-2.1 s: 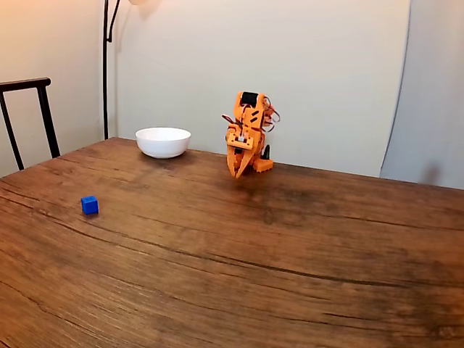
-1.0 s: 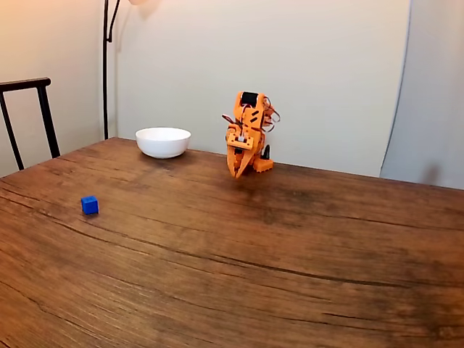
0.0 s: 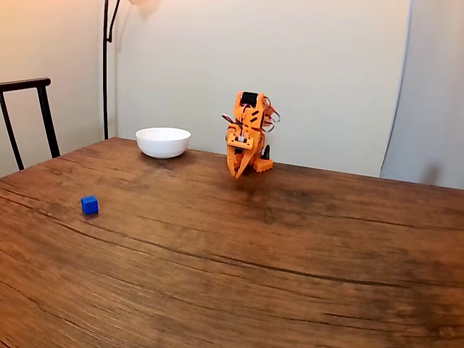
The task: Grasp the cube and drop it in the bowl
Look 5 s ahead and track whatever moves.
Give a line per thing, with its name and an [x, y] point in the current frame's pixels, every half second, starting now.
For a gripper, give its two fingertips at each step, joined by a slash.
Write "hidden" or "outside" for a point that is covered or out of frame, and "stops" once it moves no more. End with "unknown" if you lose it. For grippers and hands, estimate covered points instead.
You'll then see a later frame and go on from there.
gripper: [233, 175]/[233, 175] [233, 175]/[233, 175] [233, 175]/[233, 175] [233, 175]/[233, 175] [241, 176]/[241, 175] [240, 167]/[240, 167] [229, 94]/[229, 94] [198, 75]/[198, 75] [159, 87]/[159, 86] [115, 114]/[115, 114] [90, 133]/[90, 133]

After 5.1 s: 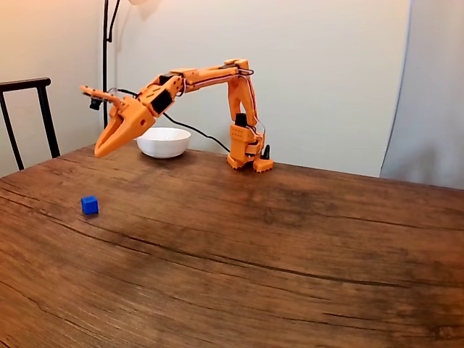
blue cube: [90, 205] [90, 205] [90, 205] [90, 205] [90, 206] [92, 207] [93, 208] [95, 196] [107, 141] [137, 95] [156, 91]
gripper: [86, 140]/[86, 140] [79, 161]/[71, 149] [81, 180]/[55, 141] [86, 204]/[60, 164] [84, 215]/[67, 189] [80, 212]/[73, 201] [80, 212]/[75, 203] [77, 201]/[72, 192] [96, 130]/[89, 120] [127, 85]/[120, 78] [148, 85]/[143, 79]

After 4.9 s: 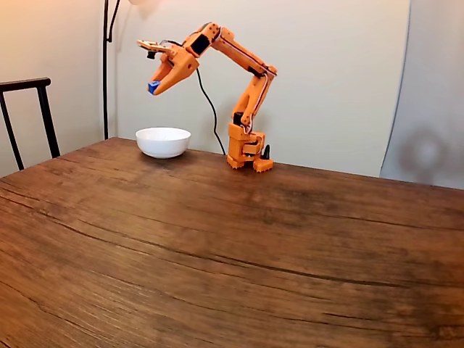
blue cube: [154, 88] [163, 103] [172, 118] hidden hidden hidden hidden hidden hidden hidden hidden
gripper: [144, 84]/[138, 77] [158, 102]/[155, 97] [161, 117]/[159, 112] [151, 133]/[150, 129] [152, 136]/[150, 132] [163, 119]/[161, 117] [196, 113]/[193, 110] [221, 122]/[219, 119] [224, 146]/[222, 143] [222, 161]/[220, 158] [228, 174]/[227, 173]

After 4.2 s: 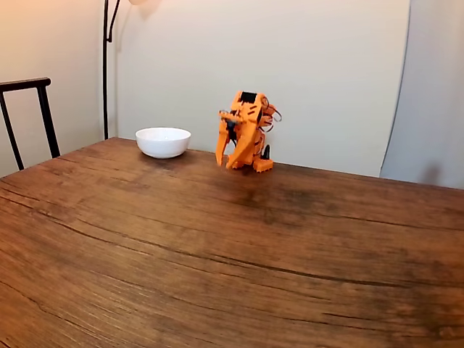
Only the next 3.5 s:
gripper: [222, 159]/[221, 156] [225, 169]/[223, 167] [229, 174]/[227, 173] stops

